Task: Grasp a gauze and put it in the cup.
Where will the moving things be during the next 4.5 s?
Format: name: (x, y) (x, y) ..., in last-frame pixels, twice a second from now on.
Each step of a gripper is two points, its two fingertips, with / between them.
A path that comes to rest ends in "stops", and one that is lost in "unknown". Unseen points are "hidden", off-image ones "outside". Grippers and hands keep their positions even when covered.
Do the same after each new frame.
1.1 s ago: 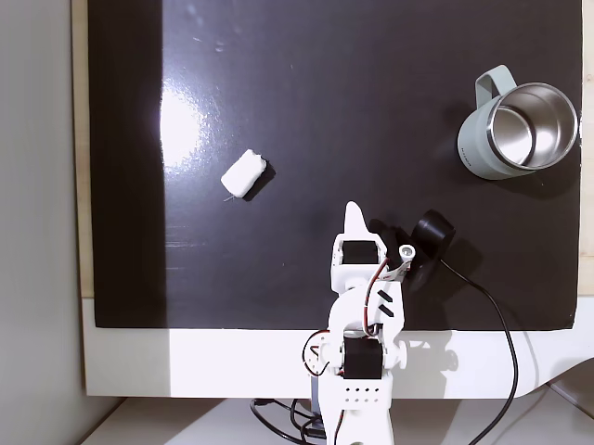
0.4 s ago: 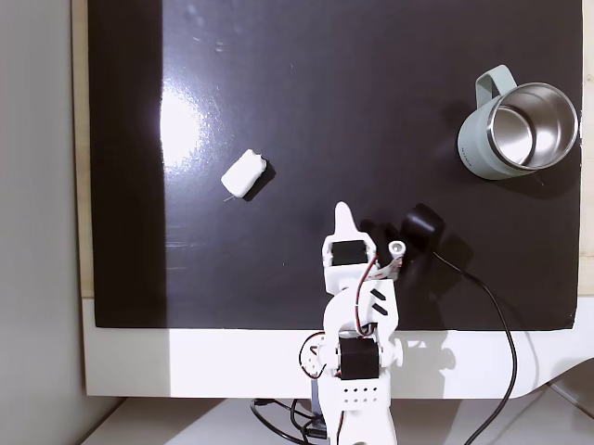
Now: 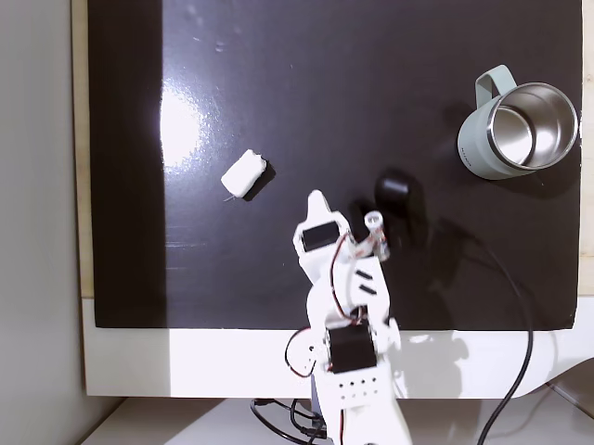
white gauze roll: (244, 173) (244, 173) hidden hidden hidden hidden hidden (536, 136) (539, 115) (527, 106)
gripper: (321, 190)/(321, 190) (294, 161)/(271, 135) (265, 182)/(236, 157) (253, 185)/(229, 165) (249, 179)/(243, 174) (281, 134)/(277, 125) (459, 137)/(462, 127) (540, 141)/(545, 132) (546, 122)/(551, 113) (545, 125)/(574, 74)

